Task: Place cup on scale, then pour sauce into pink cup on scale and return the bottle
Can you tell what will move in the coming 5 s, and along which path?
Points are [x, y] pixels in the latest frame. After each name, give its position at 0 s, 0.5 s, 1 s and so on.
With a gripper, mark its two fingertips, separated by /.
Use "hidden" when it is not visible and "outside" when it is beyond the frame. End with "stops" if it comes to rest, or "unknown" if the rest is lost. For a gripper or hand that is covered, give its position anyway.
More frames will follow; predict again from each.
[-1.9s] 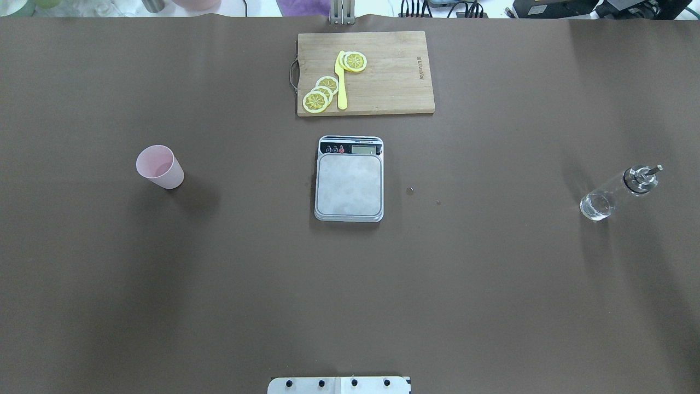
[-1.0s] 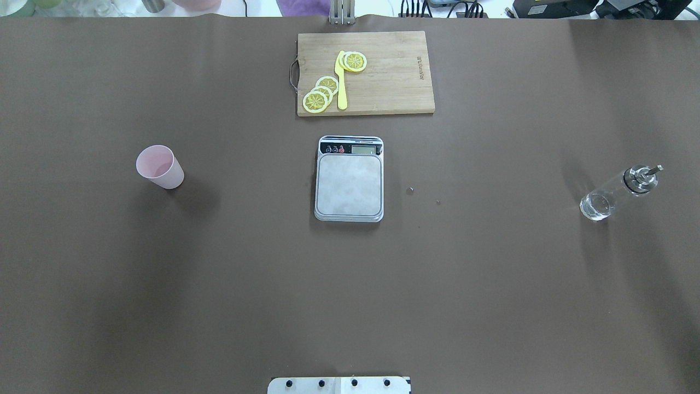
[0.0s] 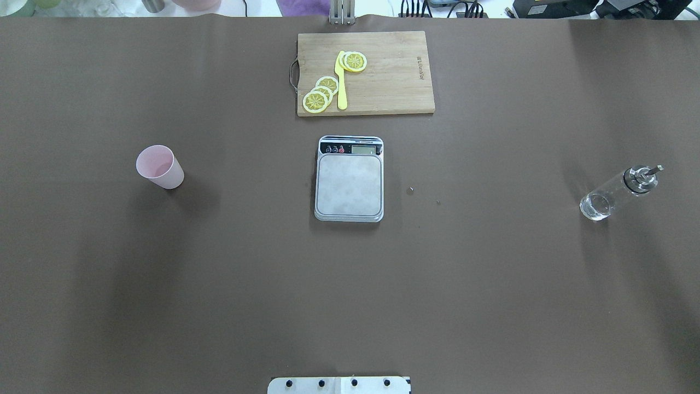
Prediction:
pink plastic cup: [160, 166] [160, 166] [160, 166] [160, 166] [160, 166] [160, 166] [160, 166] [165, 164] [183, 152] [233, 142] [273, 146]
left gripper: outside outside [79, 124]/[75, 131] [99, 131]/[95, 139] [137, 145]/[132, 152] [151, 153]/[145, 160] [151, 154]/[145, 160] [154, 152]/[149, 158] [170, 141]/[166, 148] [219, 132]/[215, 138] [261, 136]/[256, 143]

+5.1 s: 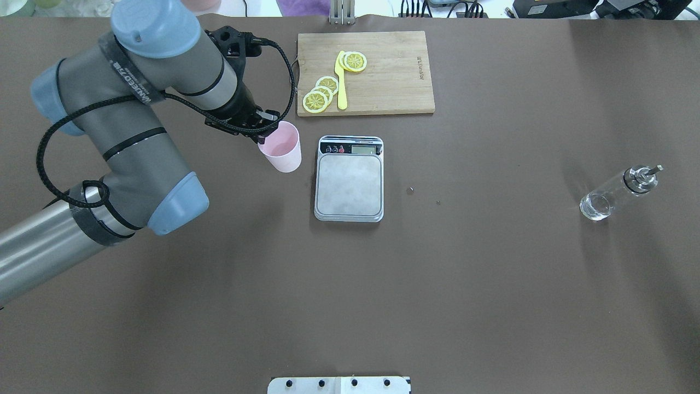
pink plastic cup: [280, 147] [313, 159] [342, 165] stops
left gripper: [268, 137]/[262, 143] [301, 150]/[296, 156] [331, 156]/[325, 162] [334, 158]/[329, 163] [337, 160]/[330, 166] [339, 158]/[330, 164] [339, 151]/[327, 157] [291, 126]/[280, 136] [209, 92]/[201, 107] outside outside

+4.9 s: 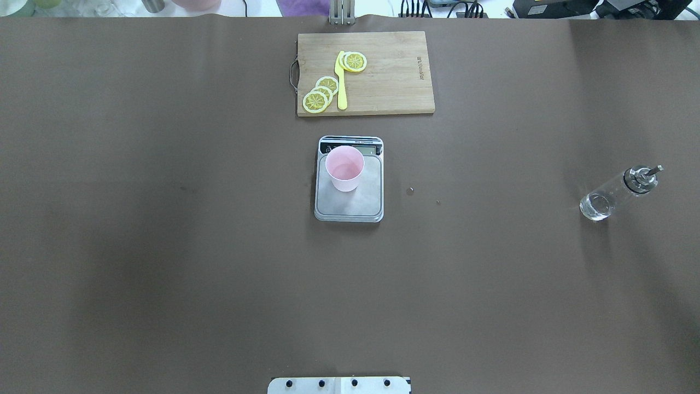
right gripper: outside outside [676, 218]/[699, 213] [666, 218]/[694, 213] [649, 218]/[686, 213] [631, 218]/[677, 212] [618, 217]/[664, 211] [607, 217]/[651, 209] [599, 214]/[642, 208] [592, 212]/[635, 206] [588, 209]/[631, 204]

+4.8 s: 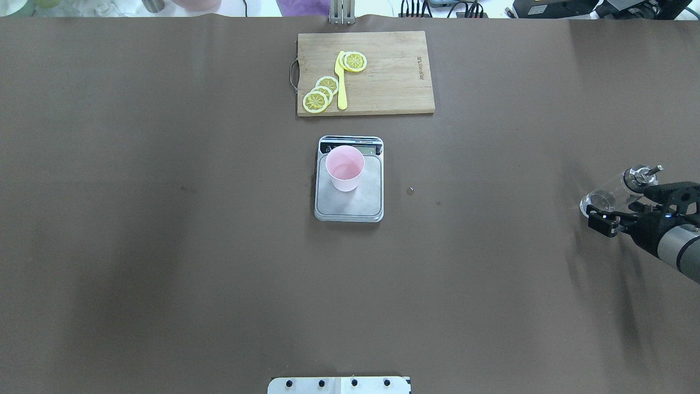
clear glass bottle with metal spout: [619, 193] [619, 193] [619, 193] [619, 193] [619, 192] [617, 192] [617, 192] [613, 187] [609, 181] [603, 178] [587, 171]
right gripper: [587, 210]/[630, 205] [589, 207]/[631, 203] [589, 205]/[631, 201] [586, 203]/[627, 198] [585, 202]/[624, 196] [587, 199]/[618, 194] [587, 198]/[618, 194] [583, 193]/[614, 188] [578, 186]/[609, 182] [573, 184]/[604, 180] [559, 178]/[590, 175]

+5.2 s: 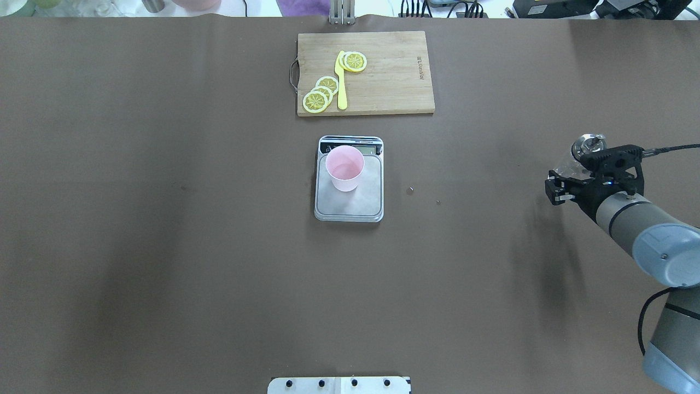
clear glass bottle with metal spout: [576, 165] [536, 152] [497, 140] [471, 150] [459, 156] [447, 160] [440, 162] [439, 162] stops
right gripper: [550, 174]/[581, 171] [515, 161]/[548, 158] [482, 150]/[515, 146] [465, 163]/[495, 155] [464, 172]/[486, 161] [463, 176]/[473, 164] [463, 176]/[465, 167] [463, 171]/[461, 172] [464, 166]/[457, 176] [463, 164]/[454, 179] [461, 166]/[453, 181]

